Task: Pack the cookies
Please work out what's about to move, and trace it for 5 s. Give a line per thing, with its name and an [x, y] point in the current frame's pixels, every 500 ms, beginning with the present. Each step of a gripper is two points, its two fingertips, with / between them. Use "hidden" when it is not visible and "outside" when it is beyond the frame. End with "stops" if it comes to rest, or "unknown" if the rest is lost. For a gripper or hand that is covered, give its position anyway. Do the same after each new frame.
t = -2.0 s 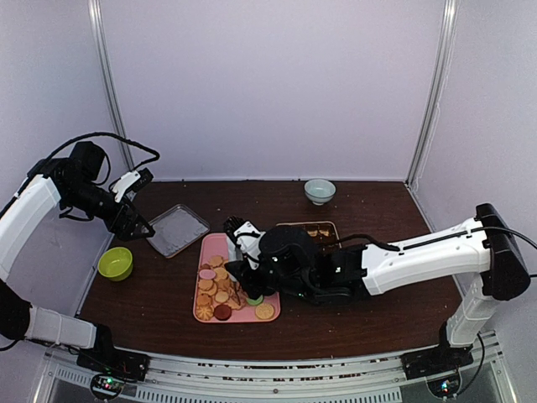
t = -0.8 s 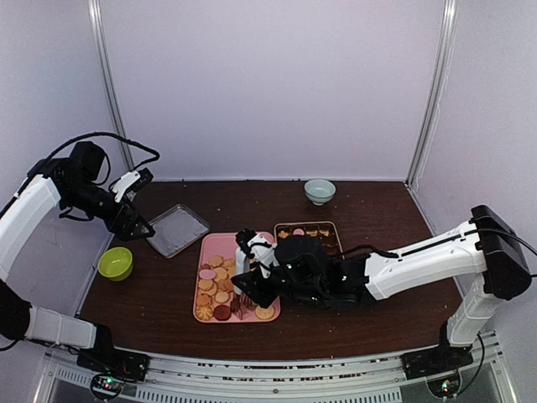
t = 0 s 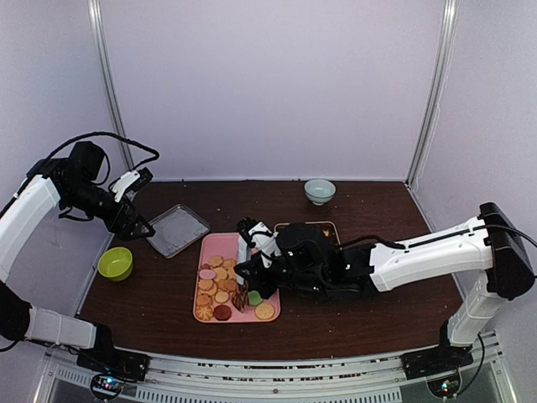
white-handled metal tongs: [243, 273] [281, 220] [310, 188] [316, 197] [313, 198] [312, 196] [310, 196] [307, 198] [307, 194] [293, 201] [260, 227]
tan flower-shaped cookie: [239, 300] [275, 247] [304, 216] [314, 225] [314, 228] stops
robot's right gripper: [237, 268]/[243, 263] [244, 242]/[250, 237] [313, 182]/[320, 179] [310, 194]/[316, 191] [306, 192]/[316, 187] [307, 191]/[315, 187] [303, 188]/[309, 183] [299, 194]/[305, 190] [302, 186]/[307, 182] [300, 187]/[306, 183] [286, 193]/[292, 188]

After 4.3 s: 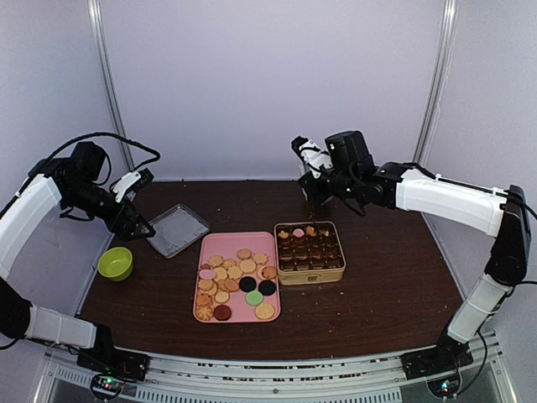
white-handled metal tongs: [308, 189] [275, 215] [242, 241] [211, 267] [209, 277] [218, 283] [247, 264] [283, 230] [320, 196] stops
dark red round cookie: [222, 312] [222, 312] [222, 312] [222, 312] [222, 312] [227, 311] [254, 288] [292, 253] [330, 218] [328, 222] [327, 225]
robot's right gripper: [301, 182]/[306, 178] [302, 192]/[307, 188] [235, 220]/[243, 212] [203, 265]/[214, 253] [202, 276]/[213, 264] [209, 283]/[218, 274] [230, 257]/[236, 251] [313, 171]/[320, 166] [311, 192]/[317, 186] stops

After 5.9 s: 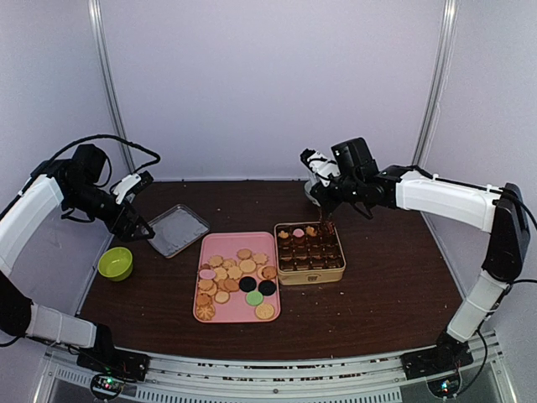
white-handled metal tongs: [320, 197] [319, 197] [318, 201] [317, 201] [321, 196] [304, 194] [245, 208] [230, 224] [243, 241] [247, 271] [248, 280]
dark red round cookie: [328, 228] [328, 228] [329, 228] [328, 228] [327, 224] [307, 225] [246, 241] [225, 248] [227, 248] [247, 242] [255, 240]
robot's left gripper: [139, 219]/[153, 235] [139, 219]/[153, 235] [140, 220]/[154, 236] [140, 220]/[154, 236] [140, 220]/[154, 236] [140, 220]/[154, 236] [141, 220]/[154, 236] [141, 220]/[154, 236] [141, 220]/[155, 236] [153, 231]/[162, 249] [203, 244]/[200, 267]
robot's right gripper: [312, 193]/[320, 186] [313, 193]/[319, 187] [310, 197]/[315, 190] [311, 197]/[316, 191] [318, 184]/[324, 178] [294, 179]/[301, 173] [228, 211]/[235, 205] [215, 204]/[228, 196] [231, 188]/[245, 180] [243, 204]/[253, 197] [283, 250]/[294, 245]

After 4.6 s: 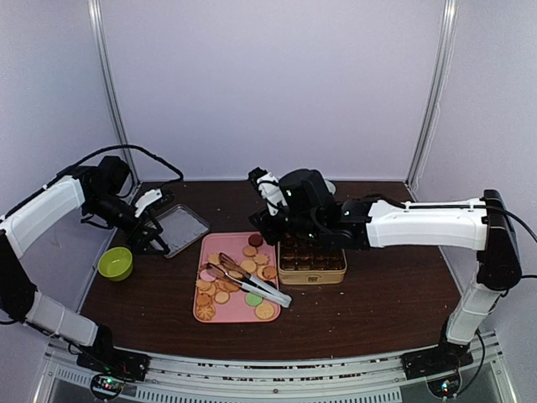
white-handled metal tongs: [248, 280] [248, 280] [248, 280] [249, 280] [253, 276] [256, 256] [258, 221] [256, 186] [255, 181] [254, 185] [254, 189]
robot's left gripper: [162, 232]/[169, 252] [210, 240]/[206, 263] [223, 257]/[218, 270] [221, 267]/[218, 274] [217, 274]/[217, 274] [208, 268]/[208, 268] [210, 225]/[210, 226] [220, 214]/[220, 214] [219, 219]/[219, 219] [218, 222]/[218, 222] [216, 226]/[216, 226]
robot's right gripper: [250, 220]/[261, 213] [293, 248]/[303, 243] [321, 240]/[333, 236] [322, 241]/[335, 237] [322, 242]/[333, 237] [314, 236]/[336, 227] [323, 197]/[345, 188] [276, 177]/[287, 170] [264, 167]/[267, 166] [263, 158]/[264, 158] [259, 177]/[261, 176]

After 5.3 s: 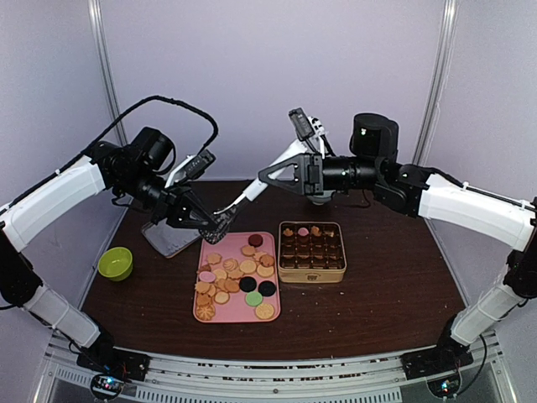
white-handled metal tongs: [254, 190] [263, 202] [254, 251] [253, 268] [253, 270] [253, 272] [245, 275] [244, 278] [244, 281] [246, 281] [251, 277]
robot's left gripper: [216, 226]/[216, 226] [203, 204]/[204, 223] [146, 199]/[162, 222] [145, 203]/[162, 225] [148, 206]/[164, 227] [149, 207]/[165, 227] stops
robot's right gripper: [260, 175]/[262, 175] [263, 194]/[268, 191] [246, 252]/[254, 246] [243, 274]/[251, 266] [246, 271]/[255, 263] [245, 273]/[256, 263] [236, 276]/[247, 265] [233, 282]/[245, 269] [237, 281]/[248, 269] [244, 269]/[255, 259] [250, 270]/[261, 262]

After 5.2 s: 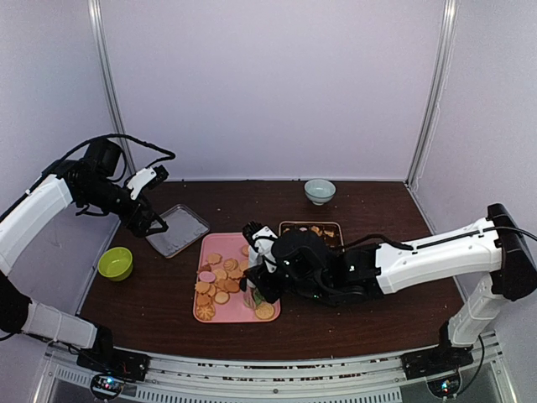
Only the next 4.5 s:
white-handled metal tongs: [253, 275] [239, 278] [230, 281] [223, 283] [226, 282] [234, 274] [280, 210] [336, 187] [332, 197] [330, 200]
green round cookie: [258, 296] [242, 303] [236, 305] [232, 306] [233, 306] [241, 299] [279, 239] [336, 216] [334, 226] [334, 230]
robot's right gripper: [245, 274]/[256, 266] [228, 277]/[238, 268] [218, 275]/[230, 264] [217, 284]/[230, 272] [219, 280]/[231, 271] [226, 276]/[237, 266] [285, 193]/[298, 187] [331, 182]/[342, 178] [324, 195]/[336, 190] [322, 196]/[335, 190]

